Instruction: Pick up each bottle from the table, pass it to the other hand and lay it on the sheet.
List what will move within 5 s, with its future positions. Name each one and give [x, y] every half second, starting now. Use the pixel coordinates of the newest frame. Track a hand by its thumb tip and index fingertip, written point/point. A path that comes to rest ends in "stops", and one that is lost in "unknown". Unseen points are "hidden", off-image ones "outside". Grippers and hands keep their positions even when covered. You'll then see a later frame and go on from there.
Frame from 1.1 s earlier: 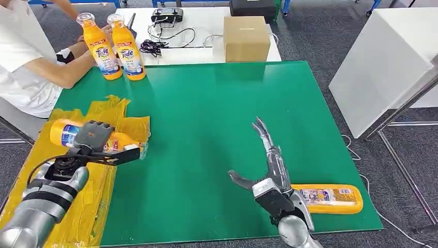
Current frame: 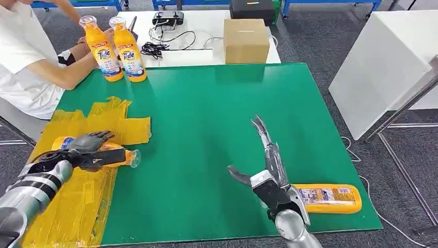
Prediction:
orange Tide bottle: [94, 153] [105, 161] [107, 162] [107, 162] [107, 162] [107, 162] [107, 162] [98, 127] [91, 78] [114, 68] [114, 68]
orange Tide bottle: [315, 199] [315, 199] [315, 199] [315, 199] [315, 199] [315, 199] [315, 199] [314, 197] [304, 191] [275, 161] [247, 128]
left robot hand: [113, 163]/[114, 134] [123, 179]/[131, 140] [133, 177]/[129, 133] [126, 172]/[113, 124] [98, 169]/[88, 123] [88, 169]/[80, 123] [90, 168]/[82, 122] [94, 166]/[87, 120] [105, 164]/[98, 119] [152, 172]/[138, 131] [185, 178]/[179, 140]
right robot hand: [228, 167]/[251, 121] [229, 167]/[252, 123] [232, 175]/[250, 129] [252, 191]/[260, 145] [297, 215]/[289, 171] [339, 217]/[327, 174] [342, 220]/[329, 179] [335, 217]/[324, 181] [322, 209]/[316, 175] [285, 184]/[292, 149] [244, 157]/[261, 126]
human hand on the left: [104, 38]/[113, 34] [104, 37]/[113, 34] [103, 36]/[112, 33] [95, 37]/[103, 37] [79, 42]/[86, 47] [95, 93]/[103, 104] [93, 126]/[100, 137] [88, 115]/[102, 124] [92, 87]/[113, 94] [107, 79]/[120, 86] [95, 50]/[105, 52]
human hand on the right: [104, 32]/[113, 29] [104, 32]/[113, 29] [103, 30]/[111, 27] [99, 32]/[107, 30] [90, 37]/[98, 40] [92, 38]/[100, 42] [92, 38]/[100, 42] [91, 39]/[100, 43] [91, 40]/[99, 44] [92, 38]/[100, 42] [93, 37]/[102, 40]

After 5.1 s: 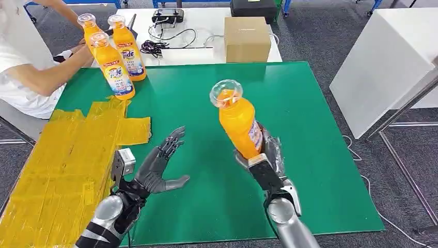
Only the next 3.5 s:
orange Tide bottle: [240, 123] [198, 133] [169, 151] [168, 154] [162, 158] [144, 153] [123, 142] [109, 136]
left robot hand: [189, 177]/[184, 141] [192, 174]/[186, 138] [188, 172]/[184, 134] [182, 168]/[180, 135] [172, 165]/[174, 139] [157, 160]/[162, 136] [141, 152]/[149, 126] [132, 148]/[140, 120]
right robot hand: [236, 153]/[255, 123] [202, 164]/[214, 131] [180, 181]/[185, 147] [179, 184]/[184, 151] [175, 186]/[179, 153] [182, 185]/[191, 146] [197, 181]/[216, 134] [205, 178]/[231, 126]
human hand on the left: [92, 43]/[103, 44] [102, 37]/[112, 34] stops
human hand on the right: [93, 36]/[102, 39] [102, 32]/[111, 29] stops

